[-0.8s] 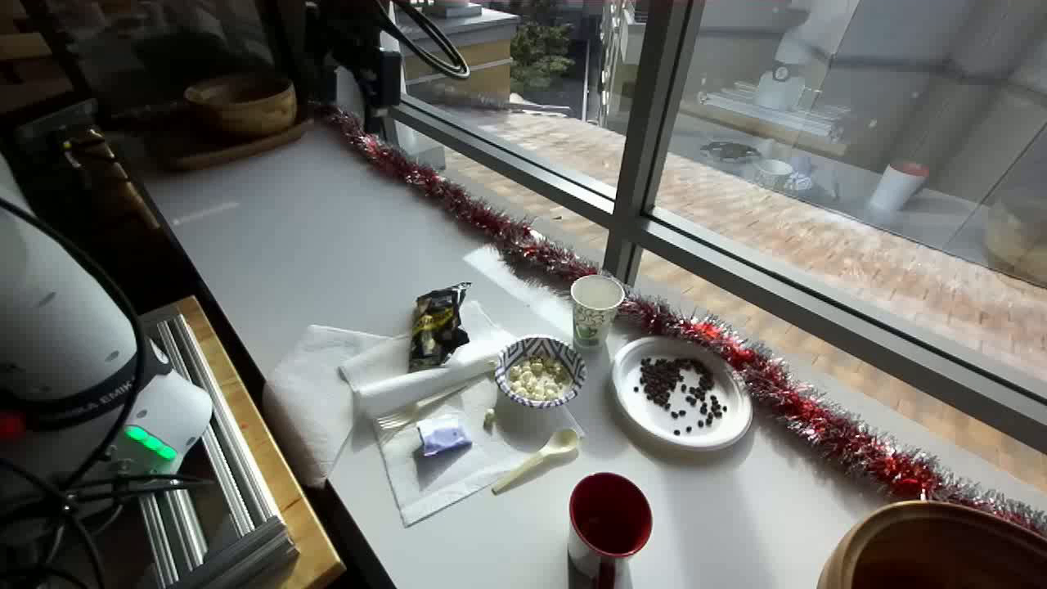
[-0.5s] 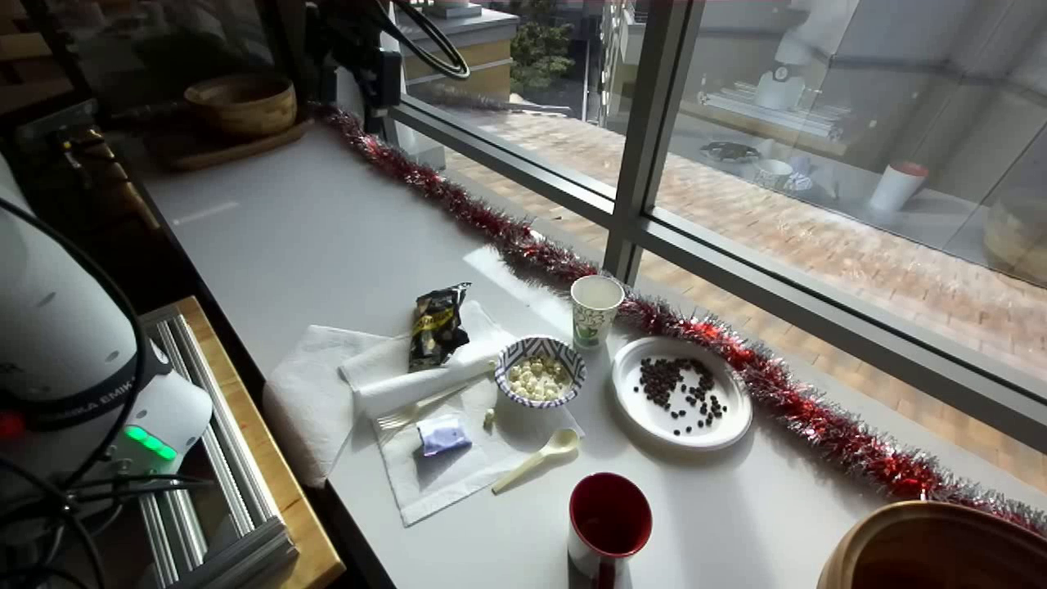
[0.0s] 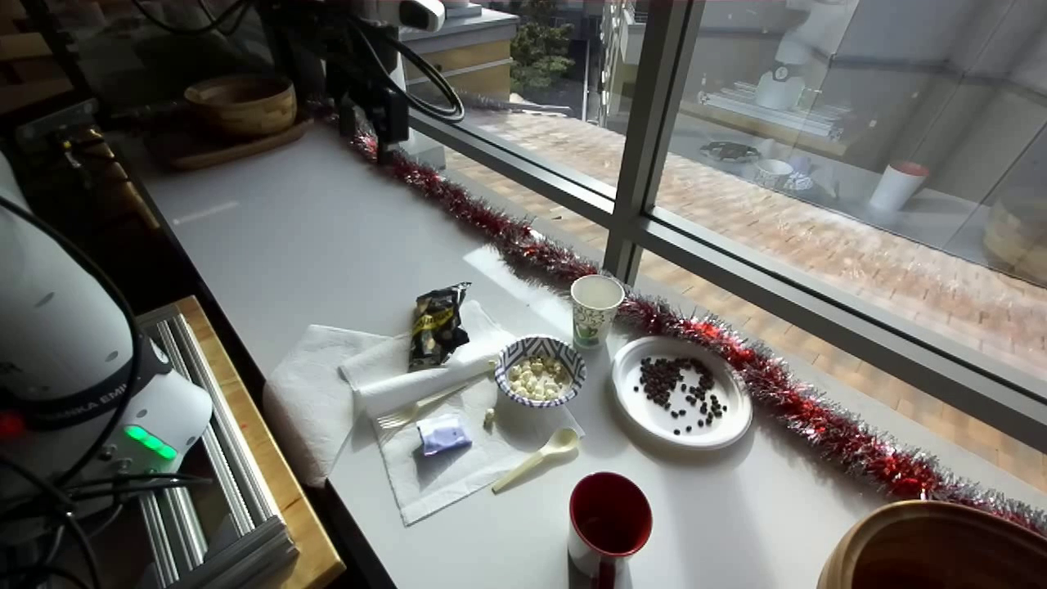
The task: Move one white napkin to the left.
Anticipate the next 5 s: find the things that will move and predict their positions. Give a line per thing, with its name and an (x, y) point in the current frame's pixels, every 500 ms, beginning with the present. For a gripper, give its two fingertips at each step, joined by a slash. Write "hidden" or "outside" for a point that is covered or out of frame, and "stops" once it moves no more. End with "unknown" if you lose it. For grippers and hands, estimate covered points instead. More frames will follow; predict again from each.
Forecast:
large white napkin: (455, 409) (455, 409) (455, 409) (455, 409) (455, 409) (455, 409) (454, 406) (452, 398) (443, 370) (438, 360) (438, 360)
white napkin: (326, 396) (326, 396) (326, 396) (326, 396) (326, 396) (325, 395) (324, 388) (322, 374) (320, 342) (319, 330) (319, 330)
black snack bag: (437, 326) (437, 326) (437, 326) (437, 326) (437, 326) (437, 325) (439, 321) (440, 312) (438, 291) stops
patterned bowl: (540, 375) (540, 375) (540, 375) (540, 375) (540, 375) (540, 375) (540, 375) (535, 371) (517, 355) stops
plastic spoon: (540, 458) (540, 458) (540, 458) (540, 458) (540, 458) (540, 458) (540, 458) (535, 456) (514, 444) stops
plastic fork: (417, 409) (417, 409) (417, 409) (417, 409) (417, 409) (417, 409) (417, 408) (414, 401) (402, 370) (399, 360) (399, 360)
small purple packet: (443, 435) (443, 435) (443, 435) (443, 435) (443, 435) (443, 435) (443, 435) (438, 428) (415, 398) (407, 388) (407, 388)
small pale candy piece: (489, 419) (489, 419) (489, 419) (489, 419) (489, 419) (489, 419) (489, 419) (484, 413) (461, 390) (453, 383) (453, 383)
gripper: (386, 164)/(352, 137) (369, 244)/(356, 227) (356, 286)/(354, 284) (367, 312)/(367, 312) (367, 315)/(367, 315) (381, 332)/(381, 332) (396, 347)/(396, 347) (399, 329)/(399, 329) (401, 303)/(401, 303) (403, 286)/(402, 286) (391, 282)/(391, 281)

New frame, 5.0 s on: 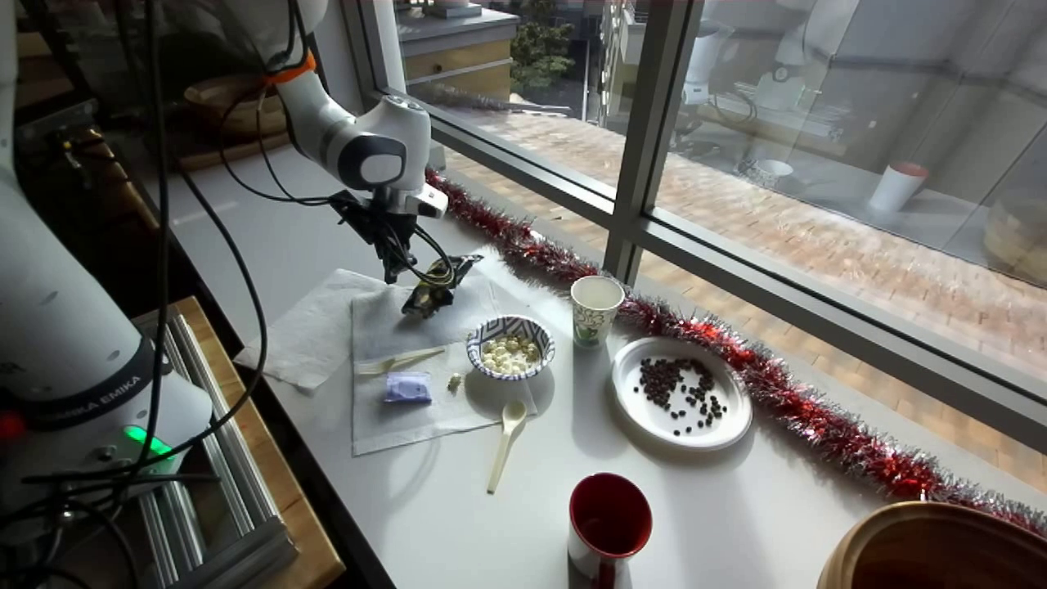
large white napkin: (438, 360) (438, 360) (438, 360) (438, 357) (435, 342) (431, 326) (429, 316) (427, 306) (423, 300) stops
white napkin: (319, 330) (319, 330) (319, 330) (319, 329) (326, 317) (333, 305) (334, 300) (330, 298) (324, 299) (316, 298) (306, 296)
black snack bag: (437, 285) (437, 285) (437, 284) (437, 283) (435, 272) (434, 259) (427, 251) (415, 244) (405, 240) stops
patterned bowl: (510, 350) (510, 350) (510, 350) (509, 349) (504, 333) (499, 316) (494, 301) (487, 284) (481, 275) stops
plastic spoon: (507, 440) (507, 440) (507, 440) (506, 439) (502, 416) (499, 392) (497, 371) (497, 350) (496, 337) stops
plastic fork: (399, 360) (399, 360) (399, 360) (399, 358) (398, 341) (398, 323) (396, 311) (392, 303) stops
small purple packet: (407, 388) (407, 388) (407, 387) (406, 385) (405, 366) (404, 345) (405, 333) (405, 322) stops
small pale candy piece: (453, 383) (453, 383) (453, 382) (453, 380) (450, 362) (448, 343) (446, 328) (443, 314) (441, 306) stops
gripper: (391, 282)/(391, 281) (397, 290)/(397, 290) (396, 298)/(396, 298) (396, 297)/(396, 297) (400, 285)/(400, 285) (400, 272)/(399, 272) (394, 266)/(394, 266) (380, 261)/(380, 261) (370, 259)/(369, 258) stops

